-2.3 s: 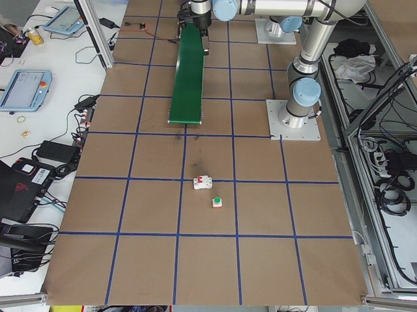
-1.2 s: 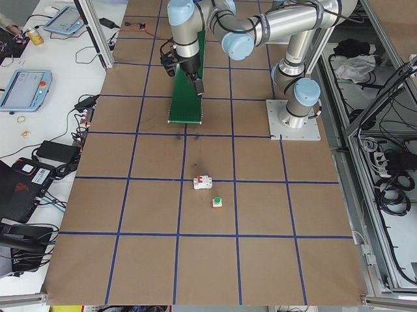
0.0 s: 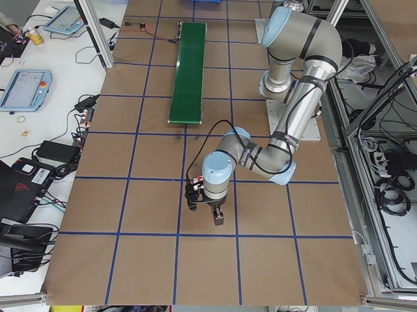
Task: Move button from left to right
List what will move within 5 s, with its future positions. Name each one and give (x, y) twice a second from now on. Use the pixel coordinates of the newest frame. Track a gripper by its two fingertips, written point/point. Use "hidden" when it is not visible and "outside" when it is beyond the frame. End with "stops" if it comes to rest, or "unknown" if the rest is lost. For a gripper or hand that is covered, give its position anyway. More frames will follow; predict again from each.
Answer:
white push button with green cap: hidden hidden hidden hidden hidden hidden (208, 182) (191, 138) (174, 94) (181, 96) (183, 98)
robot gripper: (219, 224)/(217, 207) (220, 222)/(218, 205) (221, 220)/(218, 202) (221, 217)/(218, 200) (219, 211)/(217, 199) (217, 206)/(215, 197) (210, 186)/(207, 179) (194, 140)/(189, 136) (178, 95)/(171, 92) (185, 97)/(177, 96) (187, 99)/(179, 98)

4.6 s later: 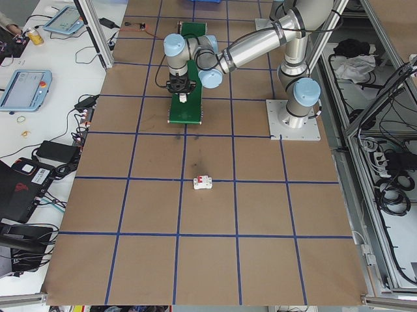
white push button with green cap: (183, 97) (183, 99) (183, 97) (184, 91) (186, 86) (187, 78) (188, 69) (189, 61) (189, 53) (190, 45) hidden
robot gripper: (187, 98)/(179, 97) (187, 99)/(179, 99) (188, 98)/(178, 97) (192, 94)/(177, 93) (196, 91)/(177, 88) (194, 83)/(177, 78) (189, 73)/(178, 63) (188, 57)/(182, 47) (189, 49)/(186, 38) (191, 45)/(190, 35) (192, 44)/(192, 33)

